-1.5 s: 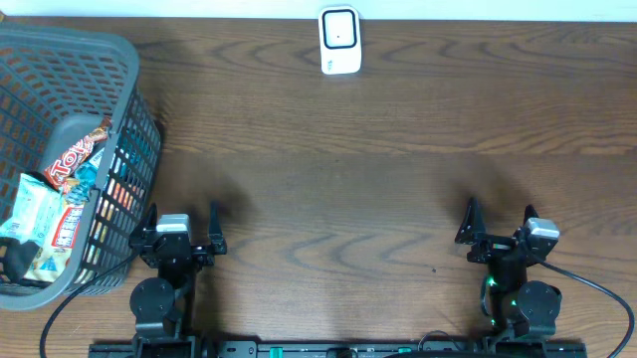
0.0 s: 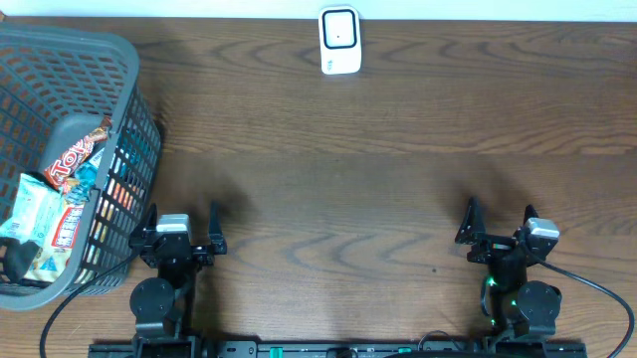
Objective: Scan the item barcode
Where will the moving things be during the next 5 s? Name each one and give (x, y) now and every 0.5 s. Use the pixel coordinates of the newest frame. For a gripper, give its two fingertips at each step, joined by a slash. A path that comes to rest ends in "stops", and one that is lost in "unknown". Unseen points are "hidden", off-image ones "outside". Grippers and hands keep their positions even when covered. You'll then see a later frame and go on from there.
robot's left gripper: (156, 205)/(211, 203) (156, 205)/(211, 203) (156, 205)/(211, 203) (156, 205)/(211, 203) (156, 205)/(211, 203) (156, 205)/(211, 203) (150, 205)/(205, 202) (195, 205)/(233, 203) (222, 197)/(249, 226) (205, 144)/(236, 171) (83, 80)/(144, 67)

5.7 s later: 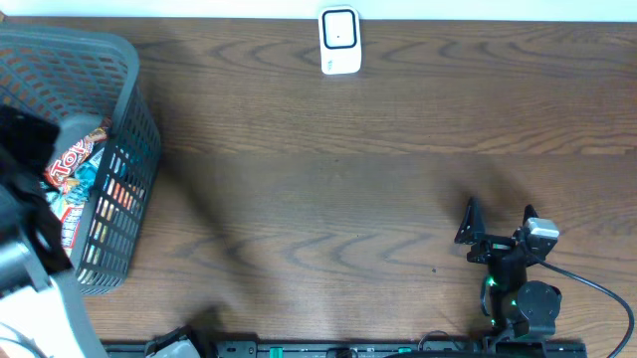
small orange box: (116, 196) (116, 196) (116, 196) (116, 196) (116, 196) hidden hidden hidden (90, 156) (179, 146) (336, 172)
robot's left gripper: outside/(11, 114) (46, 190)/(57, 137) (97, 182)/(112, 136) (104, 182)/(125, 139) (111, 193)/(128, 161) (117, 217)/(138, 183) (123, 216)/(134, 198) (107, 198)/(119, 181) (51, 149)/(62, 126) (194, 121)/(211, 105) (326, 169)/(346, 165)

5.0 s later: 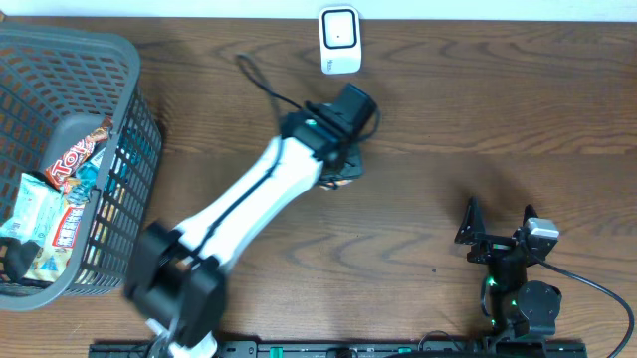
small orange box: (336, 172) (348, 182) (355, 189) stops
yellow snack bag: (68, 231) (68, 231) (68, 231) (68, 231) (68, 231) (68, 231) (67, 233) (66, 237) (62, 234) (63, 215) (47, 172)
teal bottle: (99, 174) (99, 174) (99, 174) (99, 174) (99, 174) (99, 175) (97, 178) (96, 182) (97, 172) (100, 163) (102, 161)
robot's left gripper: (326, 169)/(346, 165) (339, 188)/(366, 186) (326, 175)/(366, 175) (198, 99)/(268, 85) outside/(18, 133) outside/(20, 177) (66, 291)/(50, 248) (86, 274)/(50, 245) (76, 262)/(73, 258) (76, 253)/(74, 250) (19, 209)/(16, 206)

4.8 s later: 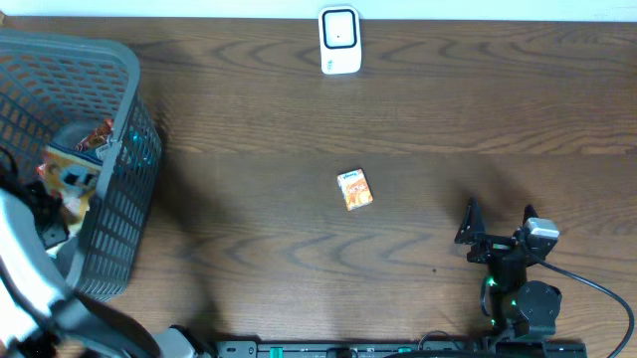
small orange box: (355, 189) (355, 189) (355, 189) (355, 189) (355, 189) (368, 189) (374, 189) stops
yellow snack bag: (66, 197) (18, 134) (90, 52) (193, 122) (296, 193) (328, 206) (333, 206) stops
robot's left gripper: (51, 228)/(50, 224) outside (73, 41)/(73, 38) (272, 124)/(274, 123) (302, 178)/(303, 179) (330, 186)/(349, 195) (314, 140)/(359, 164) (280, 110)/(326, 127) outside/(73, 87) outside/(7, 165) (28, 230)/(56, 189)

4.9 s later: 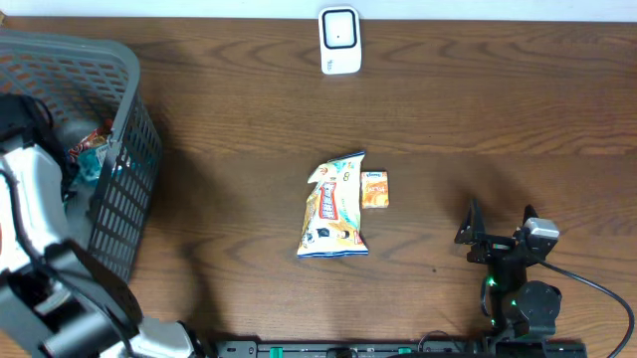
light blue packet: hidden (38, 223) (38, 223) hidden hidden hidden hidden (259, 127) hidden hidden (291, 184)
robot's left gripper: (21, 231)/(49, 188) (42, 228)/(66, 189) (33, 231)/(49, 189) (50, 221)/(51, 217) (48, 224)/(49, 221) outside/(0, 177) (93, 102)/(95, 100) (284, 142)/(287, 142) (316, 183)/(319, 183) (301, 195)/(330, 195) (300, 107)/(349, 130)

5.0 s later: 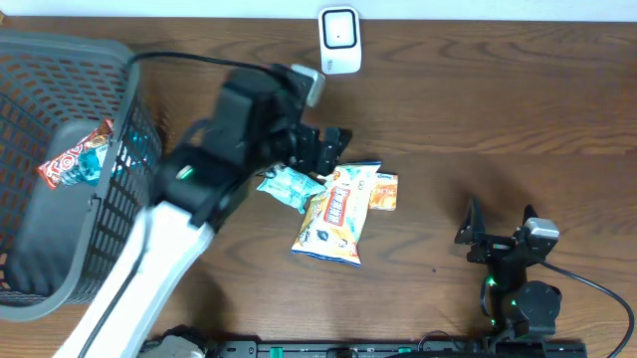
teal bottle: (102, 161) (102, 161) (102, 161) (102, 161) (102, 161) (102, 161) (102, 161) (102, 163) (79, 160) (94, 133) (119, 100)
red candy bar: (75, 154) hidden (75, 154) (75, 154) (75, 154) (75, 154) (75, 154) (81, 155) (87, 158) stops
robot's left gripper: (300, 107)/(349, 130) (75, 74)/(161, 66) outside (47, 191)/(56, 139) (84, 191)/(76, 144) (84, 182)/(71, 137) (97, 187)/(85, 145) (100, 186)/(98, 160) (71, 188)/(72, 156) (3, 157)/(1, 117) (33, 117)/(22, 81)

